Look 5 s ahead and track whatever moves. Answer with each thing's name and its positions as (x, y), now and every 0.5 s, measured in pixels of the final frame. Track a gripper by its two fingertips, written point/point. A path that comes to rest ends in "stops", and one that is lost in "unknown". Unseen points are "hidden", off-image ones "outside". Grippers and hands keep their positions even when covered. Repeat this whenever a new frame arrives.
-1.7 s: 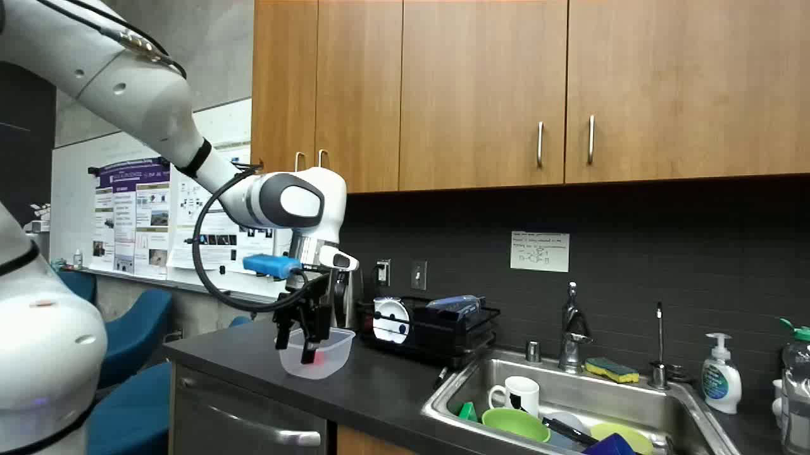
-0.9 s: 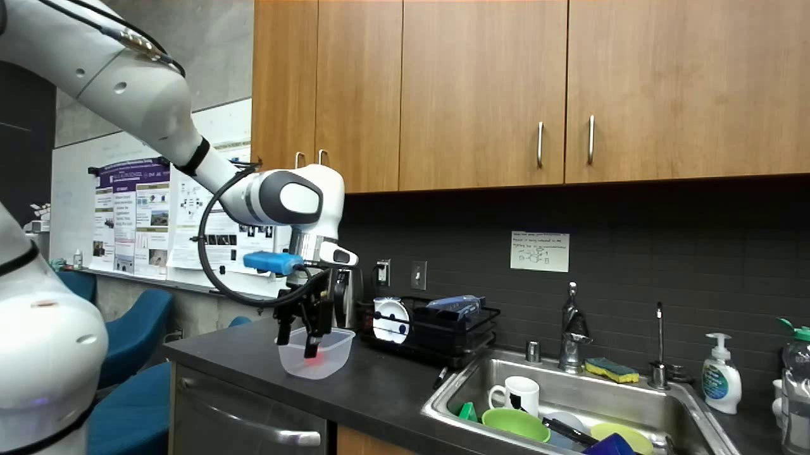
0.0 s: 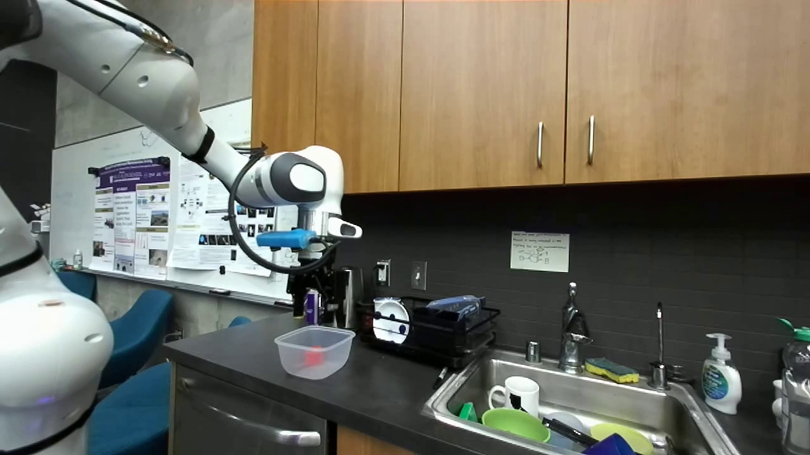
gripper: (328, 324)/(300, 318) (337, 307)/(309, 304) (339, 298)/(310, 297) (332, 290)/(304, 290) (327, 286)/(299, 287) (328, 286)/(301, 287) (336, 289)/(310, 289) (338, 306)/(312, 305) (339, 311)/(314, 310) (332, 314)/(307, 311) (324, 319)/(299, 315)

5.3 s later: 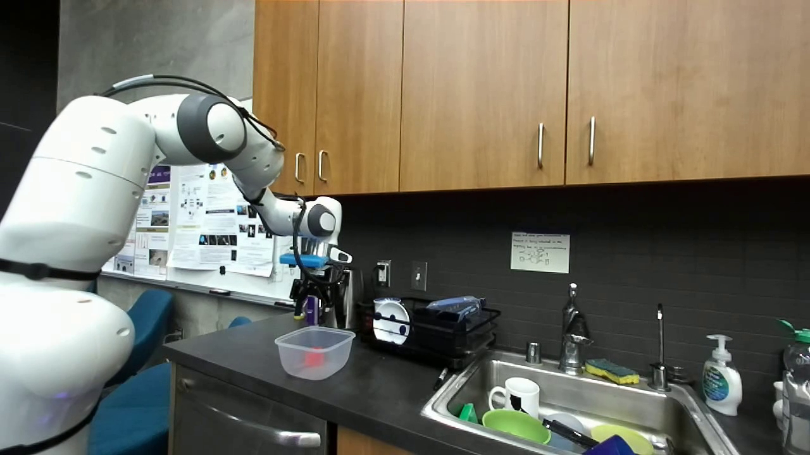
gripper: (323, 321)/(298, 317) (322, 325)/(299, 318) (327, 331)/(304, 323) (339, 334)/(315, 329) (329, 337)/(304, 332) (321, 335)/(296, 331) (322, 340)/(297, 336) (330, 351)/(305, 346) stops

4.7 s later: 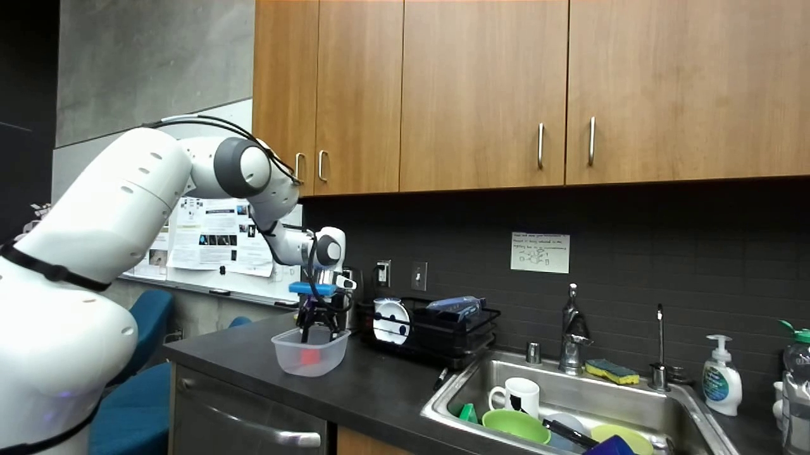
gripper: (331, 346)/(306, 343) (328, 347)/(302, 344) (333, 347)/(311, 344) (333, 343)/(309, 340) (327, 346)/(302, 342) (310, 352)/(284, 347) (305, 355)/(283, 351) (301, 358)/(293, 357) (314, 356)/(295, 352) (321, 343)/(295, 339) (312, 342)/(285, 338)

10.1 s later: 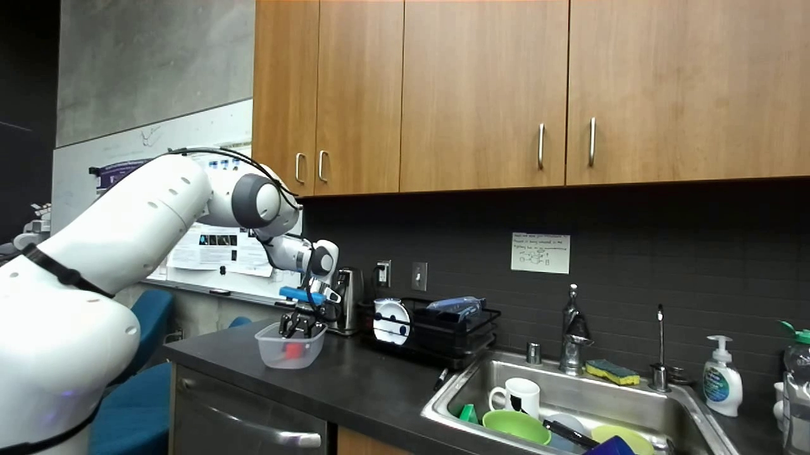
small red cup: (294, 350) (301, 341) (309, 331) (316, 325) (301, 343) (294, 352) stops
gripper: (302, 356)/(285, 351) (313, 347)/(297, 343) (320, 334)/(304, 331) (322, 331)/(306, 326) (326, 332)/(309, 326) (330, 334)/(309, 327) (332, 334)/(304, 326) (329, 322)/(299, 321) (327, 320)/(296, 319) (319, 314)/(289, 313) (321, 308)/(292, 307)

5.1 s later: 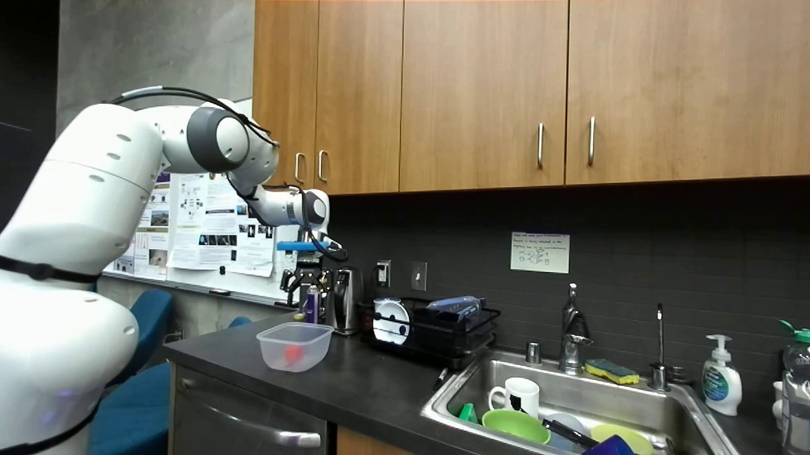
clear plastic container: (295, 346) (295, 346) (295, 347) (295, 347) (295, 348) (293, 347) (289, 344) (286, 344) (284, 347) stops
small red cup: (294, 353) (294, 353) (294, 353) (294, 353) (294, 354) (292, 353) (289, 352) (282, 353) (273, 355) (267, 358) (264, 358)
gripper: (320, 307)/(291, 307) (310, 306)/(282, 306) (308, 311)/(280, 310) (312, 329)/(285, 326) (316, 339)/(290, 336) (312, 338)/(286, 335) (306, 343)/(280, 341) (296, 353)/(269, 351) (288, 353)/(261, 351) (286, 345)/(257, 343) (281, 345)/(252, 343)

